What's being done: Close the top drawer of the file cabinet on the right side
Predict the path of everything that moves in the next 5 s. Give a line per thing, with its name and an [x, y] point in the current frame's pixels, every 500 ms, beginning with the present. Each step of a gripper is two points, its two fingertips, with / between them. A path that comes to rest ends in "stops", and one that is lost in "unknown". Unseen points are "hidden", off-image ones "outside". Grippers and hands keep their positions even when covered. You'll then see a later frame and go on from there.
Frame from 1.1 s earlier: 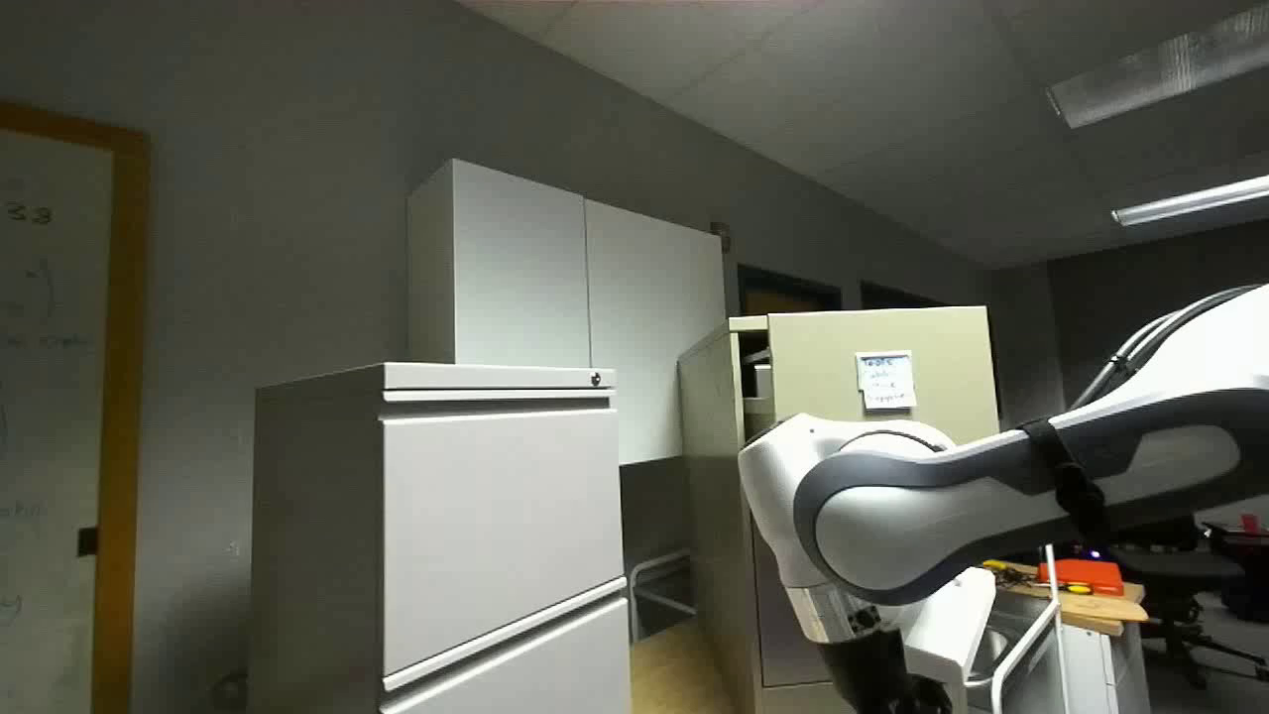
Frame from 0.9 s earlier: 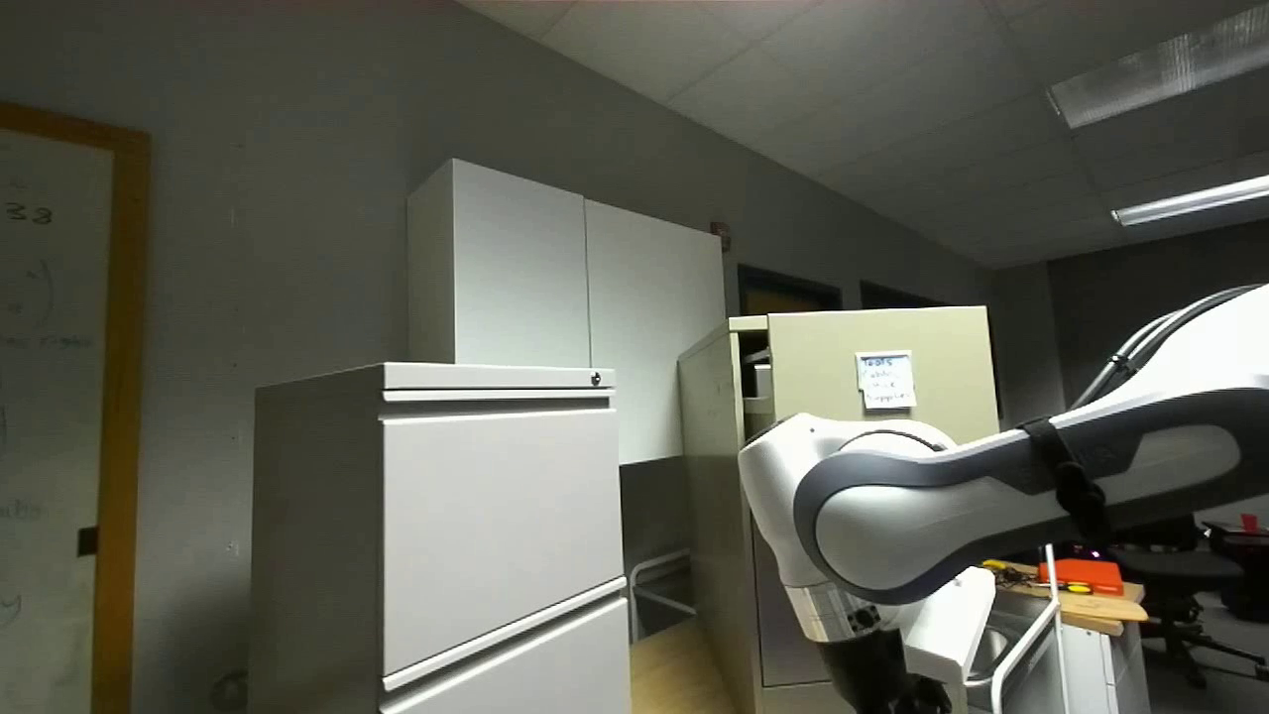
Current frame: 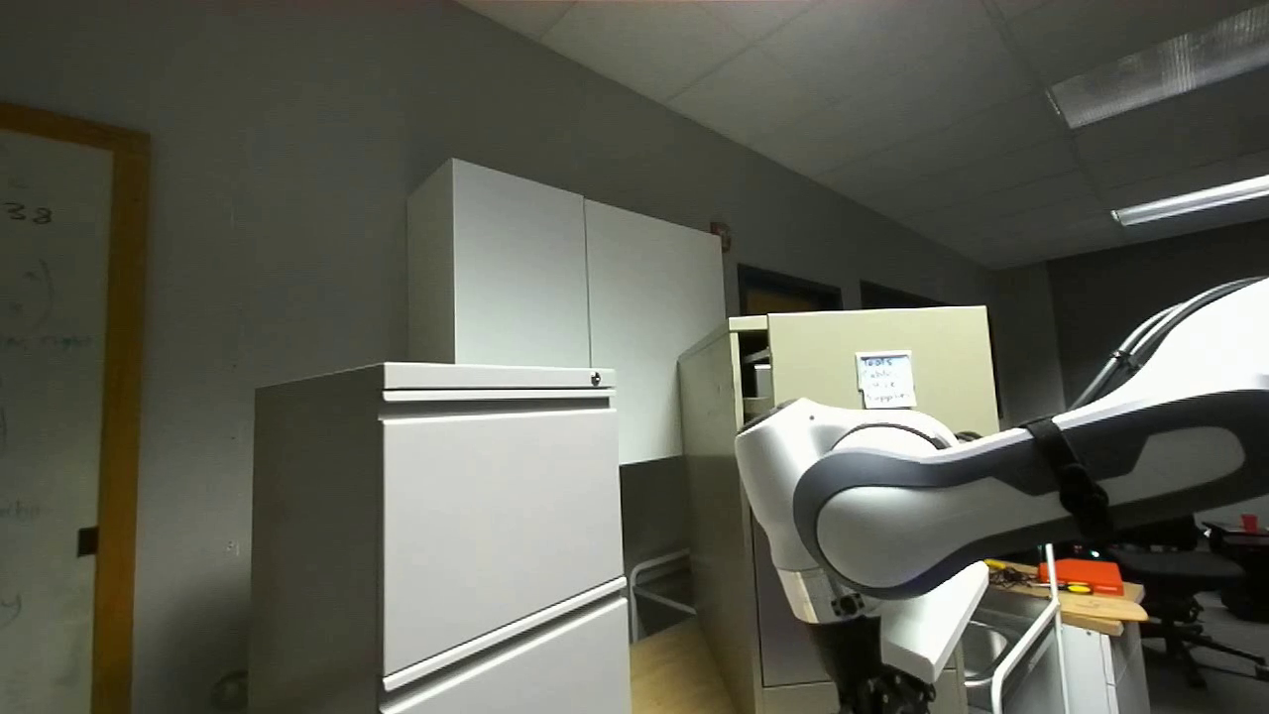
gripper: outside [886, 678]/[874, 691] [889, 588]/[888, 589] [871, 525]/[870, 525] [855, 474]/[854, 474] [848, 436]/[848, 436] [844, 457]/[843, 457] [845, 462]/[844, 462] [844, 463]/[844, 463] [846, 473]/[845, 473] [838, 473]/[837, 473]

